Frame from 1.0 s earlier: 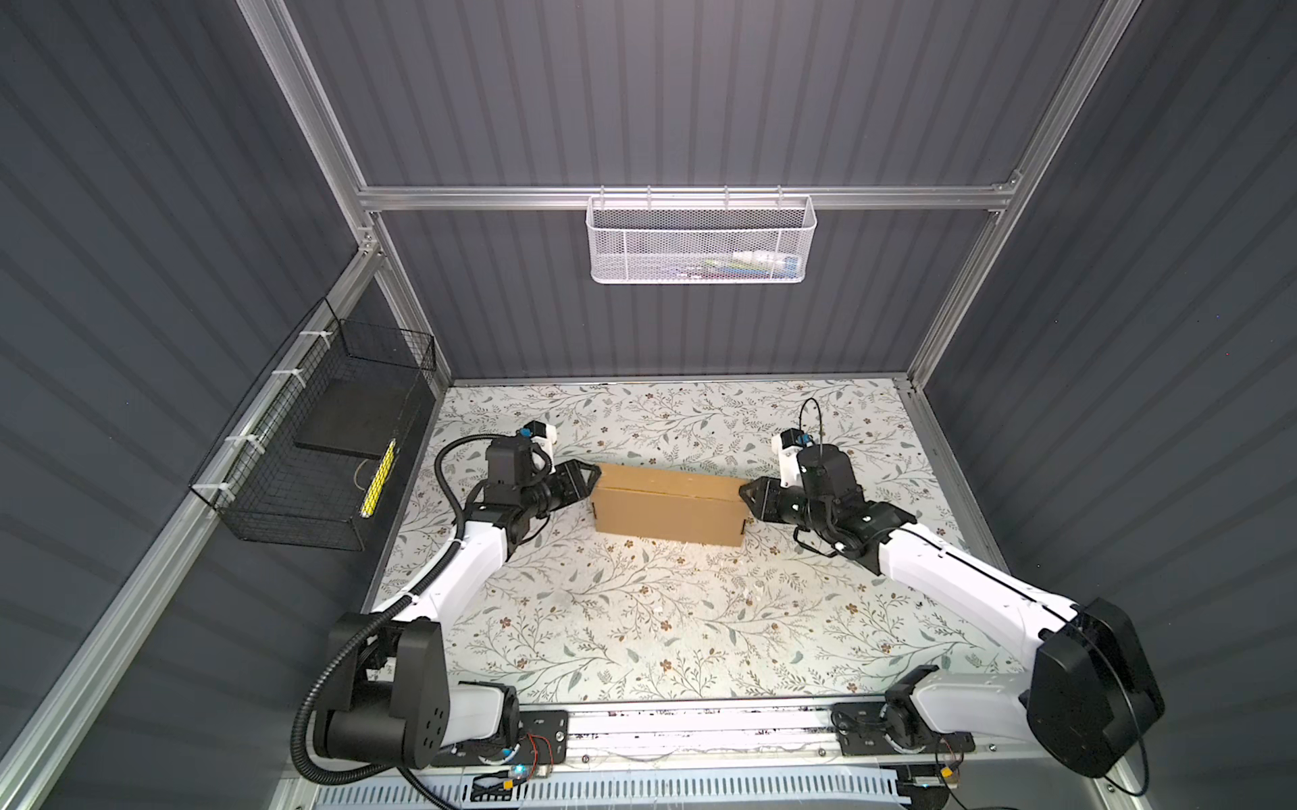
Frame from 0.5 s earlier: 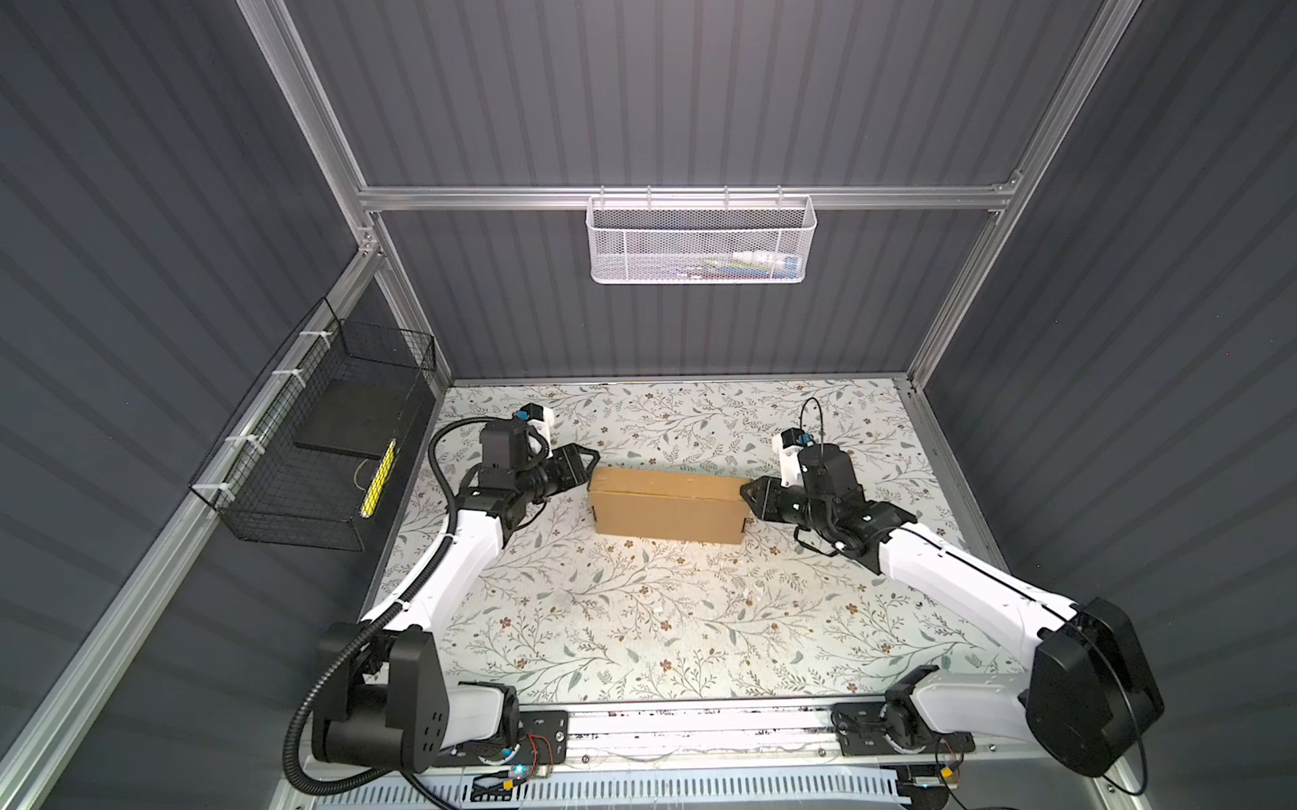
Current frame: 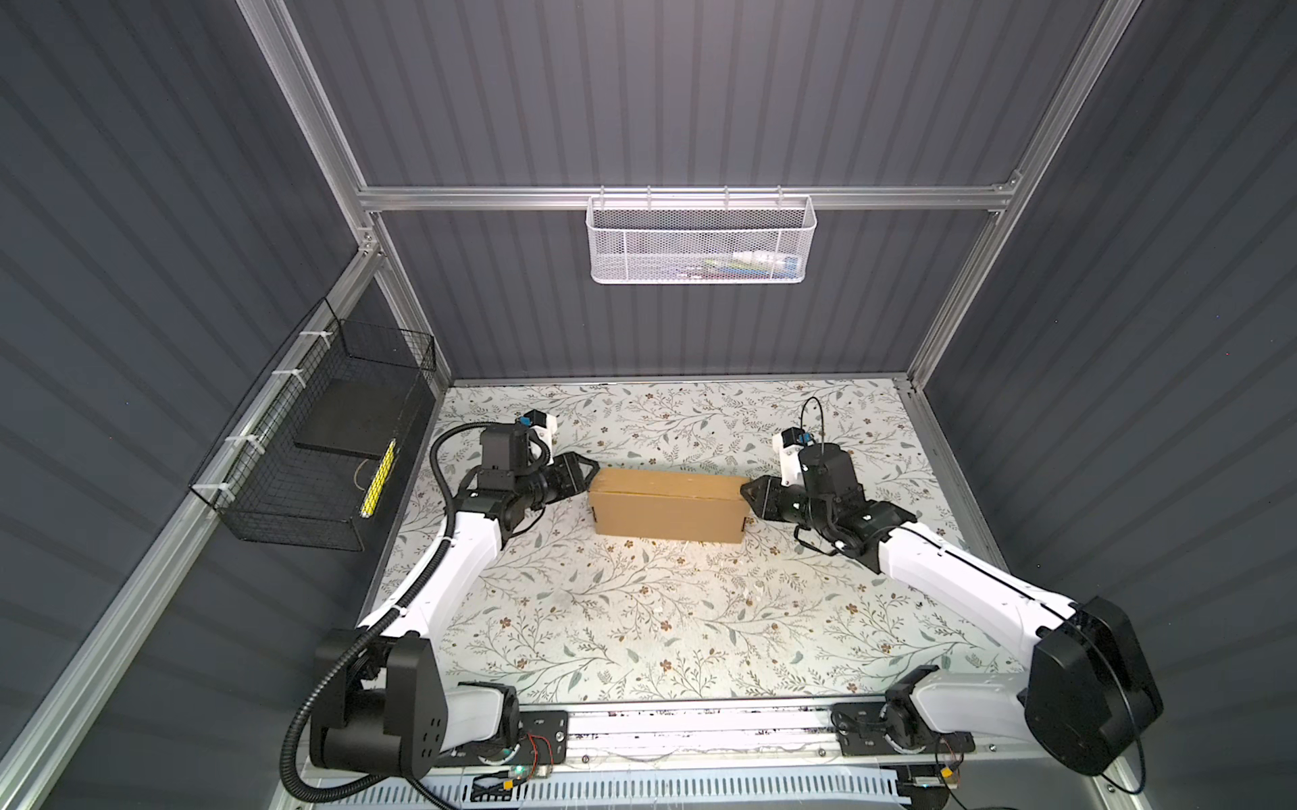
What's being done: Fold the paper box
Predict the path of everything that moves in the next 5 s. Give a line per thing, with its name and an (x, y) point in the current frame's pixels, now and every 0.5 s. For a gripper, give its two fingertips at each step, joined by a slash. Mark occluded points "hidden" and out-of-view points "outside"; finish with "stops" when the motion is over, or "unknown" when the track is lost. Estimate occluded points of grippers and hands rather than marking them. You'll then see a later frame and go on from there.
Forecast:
brown cardboard box: (669, 504) (669, 504) (669, 504) (669, 504) (667, 504) (669, 506) (671, 510) (674, 532) stops
robot's left gripper: (582, 471)/(597, 466) (584, 480)/(597, 475) (586, 482)/(597, 477) (585, 485)/(597, 480) (584, 488)/(596, 483) (584, 493)/(597, 488) (582, 498)/(595, 492) (582, 500)/(595, 495) (581, 506)/(594, 500) (571, 513)/(580, 509) (569, 539)/(576, 535)
robot's right gripper: (742, 490)/(751, 491) (742, 489)/(750, 490) (742, 488)/(750, 489) (741, 488)/(748, 489) (741, 491)/(749, 492) (744, 498)/(752, 499) (747, 507)/(754, 507) (754, 523)/(762, 524) (757, 531)/(765, 532) stops

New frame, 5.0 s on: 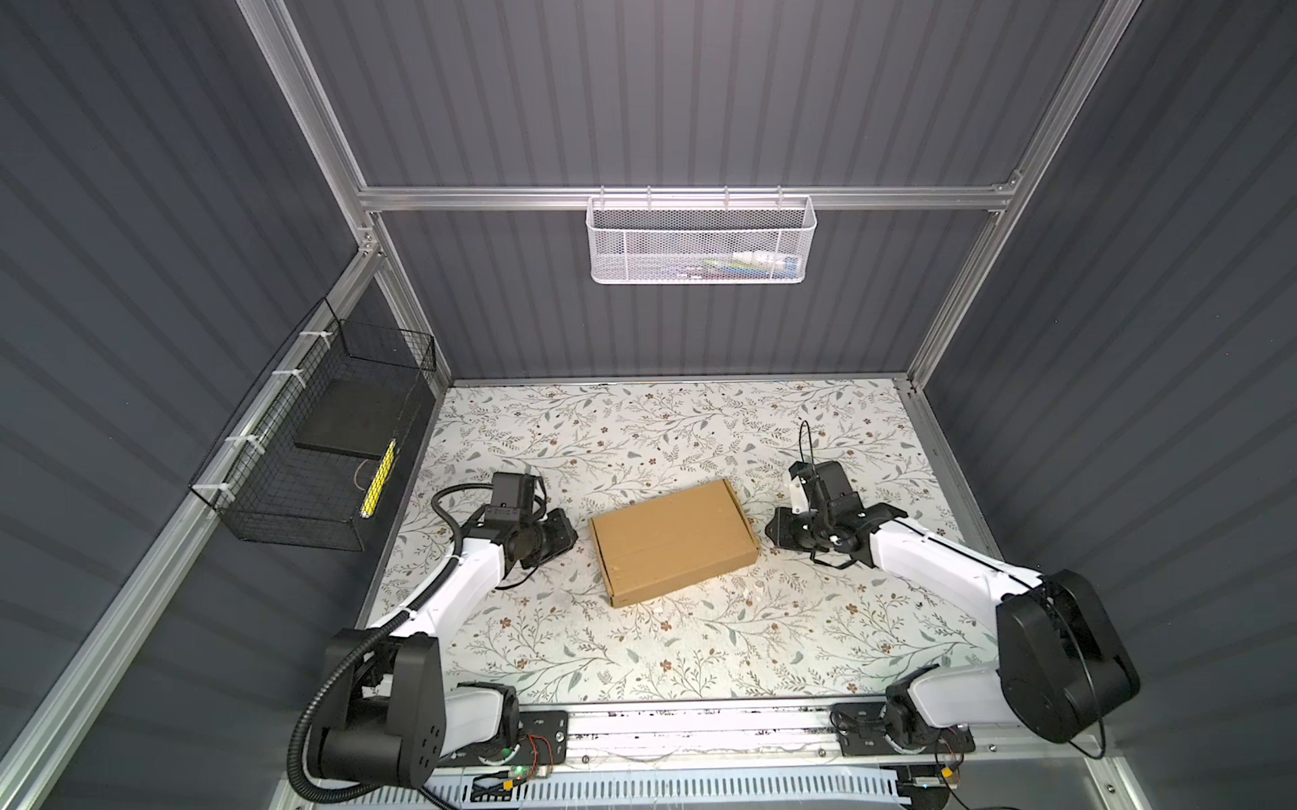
robot's left gripper: (569, 539)/(576, 535) (576, 547)/(582, 543) (589, 536)/(594, 533) (595, 528)/(600, 524) (596, 521)/(602, 517) (580, 512)/(596, 502) (532, 478)/(577, 463) (492, 490)/(543, 473) (480, 513)/(530, 495) (488, 505)/(536, 493) (496, 494)/(544, 488)
robot's right gripper: (765, 531)/(775, 532) (760, 539)/(768, 540) (756, 541)/(764, 542) (756, 548)/(765, 549) (758, 551)/(767, 552) (777, 537)/(789, 539) (807, 510)/(855, 517) (831, 507)/(883, 516) (847, 496)/(900, 509) (864, 486)/(918, 502) (858, 482)/(910, 495)

